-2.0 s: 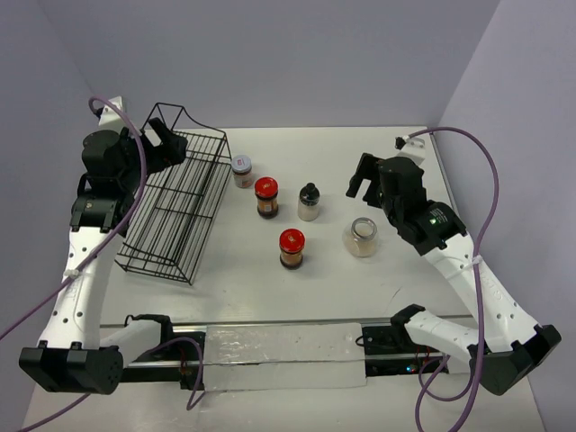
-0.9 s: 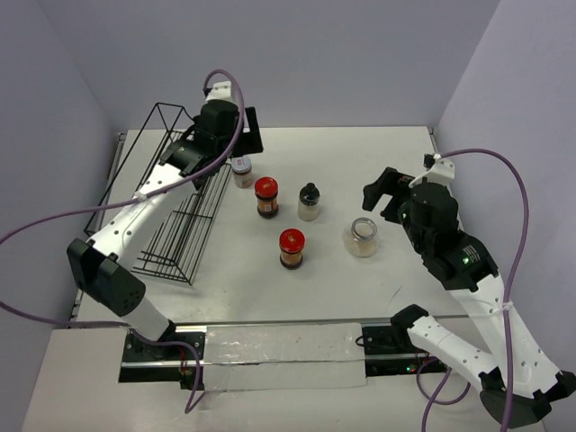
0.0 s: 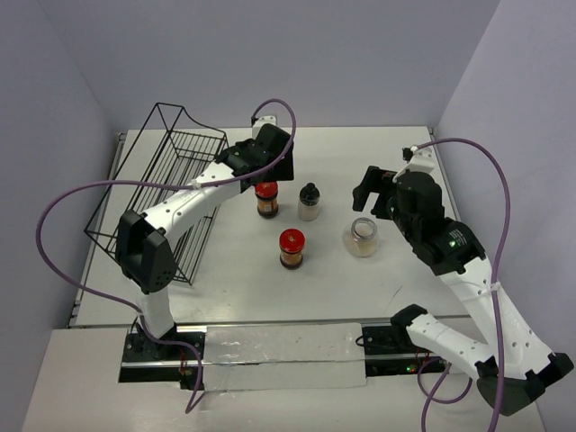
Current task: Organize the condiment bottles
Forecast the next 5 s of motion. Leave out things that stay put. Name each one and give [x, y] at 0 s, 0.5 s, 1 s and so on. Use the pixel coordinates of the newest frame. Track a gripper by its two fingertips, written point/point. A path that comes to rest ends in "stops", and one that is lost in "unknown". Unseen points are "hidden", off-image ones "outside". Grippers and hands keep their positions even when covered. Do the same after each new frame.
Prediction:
red-lid sauce jar: [266, 197] [266, 197] [266, 197] [266, 197] [266, 197] [266, 197] [266, 197] [267, 197] [269, 197] [266, 186] [228, 131]
robot's left gripper: [254, 174]/[285, 173] [255, 175]/[285, 174] [253, 179]/[283, 177] [252, 184]/[281, 182] [250, 188]/[280, 187] [250, 188]/[279, 187] [254, 194]/[282, 194] [254, 193]/[281, 192] [257, 193]/[280, 192] [254, 180]/[278, 181] [211, 127]/[238, 124]

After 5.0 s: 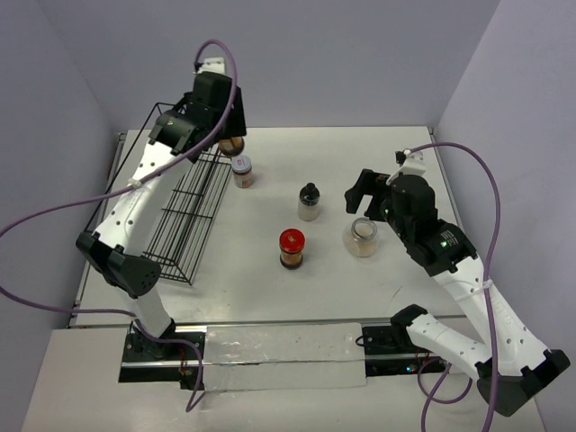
red-lid sauce jar: [228, 131] [182, 120] [153, 106] [145, 108] [150, 120] [156, 134] stops
robot's left gripper: [211, 126]/[238, 124] [163, 112]/[190, 104] [133, 100]/[159, 89] [122, 105]/[146, 93] [134, 121]/[157, 110] [140, 134]/[162, 124] [142, 136]/[164, 126] [142, 135]/[170, 121] [144, 97]/[178, 85] [237, 170]/[271, 171] [275, 215]/[306, 221]
robot's right gripper: [347, 193]/[380, 198] [337, 195]/[369, 199] [332, 197]/[364, 200] [327, 199]/[359, 202] [325, 199]/[357, 202] [324, 199]/[355, 201] [324, 199]/[355, 201] [324, 199]/[355, 201] [326, 199]/[358, 202] [352, 198]/[387, 202] [361, 206]/[396, 211]

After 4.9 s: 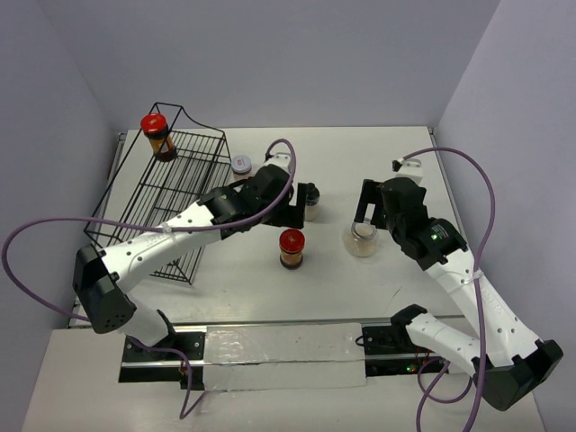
red-lid sauce jar: [292, 248] [292, 248] [291, 248] [291, 248] [287, 247] [273, 218] [223, 157] [164, 130] [145, 134] [146, 144] [146, 154]
robot's left gripper: [272, 212]/[303, 218] [278, 231]/[309, 240] [277, 236]/[307, 245] [278, 240]/[304, 247] [279, 240]/[302, 247] [262, 214]/[287, 218] [206, 138]/[234, 134] [141, 120]/[168, 110] [112, 120]/[138, 108] [121, 135]/[145, 123] [130, 154]/[152, 142]
robot's right gripper: [361, 206]/[396, 211] [360, 206]/[395, 211] [355, 206]/[389, 211] [352, 206]/[387, 210] [350, 205]/[385, 209] [349, 202]/[383, 206] [348, 201]/[382, 205] [346, 201]/[379, 205] [343, 203]/[376, 208] [340, 205]/[373, 208] [339, 205]/[371, 209]

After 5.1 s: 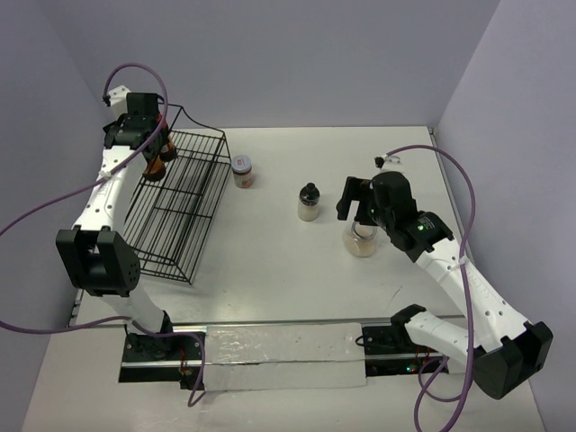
black-cap shaker bottle: [309, 202] [309, 202] [309, 202] [309, 202] [309, 202] [309, 202] [308, 202] [302, 203] [240, 165] [144, 168] [115, 173]
robot's left gripper: [130, 154]/[152, 142] [119, 145]/[148, 126] [213, 121]/[249, 121] [280, 179]/[310, 186] [291, 192]/[319, 201] [296, 190]/[320, 197] [298, 192]/[320, 198] [298, 195]/[316, 201] [205, 141]/[230, 139] [113, 163]/[136, 151] [96, 169]/[117, 154]
robot's right gripper: [339, 205]/[371, 209] [337, 204]/[369, 208] [352, 201]/[386, 207] [362, 200]/[397, 209] [360, 202]/[394, 210] [357, 204]/[390, 211] [356, 205]/[390, 211] [356, 205]/[390, 211] [355, 204]/[389, 210] [344, 203]/[377, 207] [340, 203]/[372, 207]

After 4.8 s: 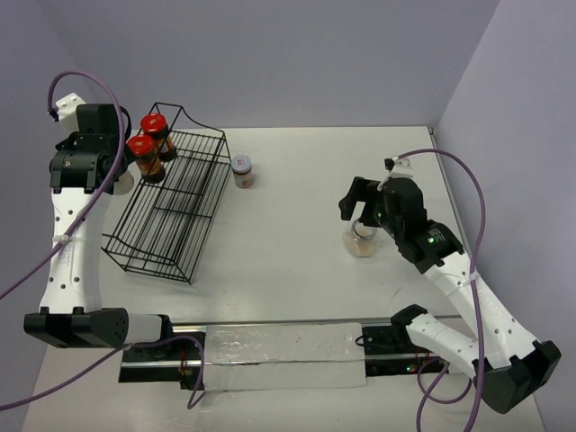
black-cap shaker bottle: [112, 172] [119, 174] [127, 191] [131, 195] hidden hidden [131, 195] stops
robot's left gripper: [95, 171]/[117, 157] [101, 171]/[122, 155] [111, 187]/[131, 174] [113, 196]/[137, 181] [150, 134]/[188, 120] [255, 173]/[288, 173] [237, 170]/[263, 163] [230, 169]/[256, 160] [229, 171]/[254, 163] [233, 168]/[251, 161] [236, 166]/[254, 162]
robot's right gripper: [341, 202]/[373, 206] [339, 205]/[371, 208] [337, 204]/[368, 207] [336, 204]/[368, 208] [343, 205]/[375, 210] [364, 219]/[396, 229] [364, 217]/[395, 228] [361, 216]/[393, 226] stops

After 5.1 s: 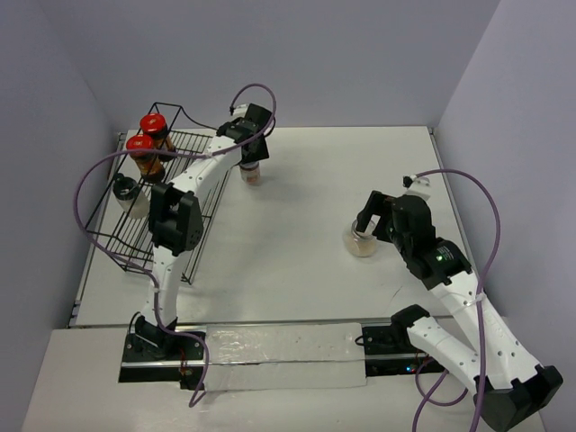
small white-lid jar: [249, 168] [239, 120] [195, 121] [200, 143] [199, 144] [199, 144] hidden hidden hidden hidden hidden
robot's left gripper: [239, 162]/[257, 157] [219, 110]/[241, 103] [177, 110]/[198, 99] [184, 137]/[204, 129] [180, 137]/[203, 126] [178, 120]/[210, 106] [199, 143]/[232, 132] [202, 147]/[235, 136] [200, 146]/[233, 134] stops
robot's right gripper: [360, 215]/[392, 223] [361, 213]/[393, 222] [360, 213]/[392, 222] [359, 214]/[391, 222] [359, 214]/[391, 223] [356, 213]/[389, 221] [351, 223]/[383, 230] [349, 224]/[378, 231] [349, 222]/[376, 229] stops

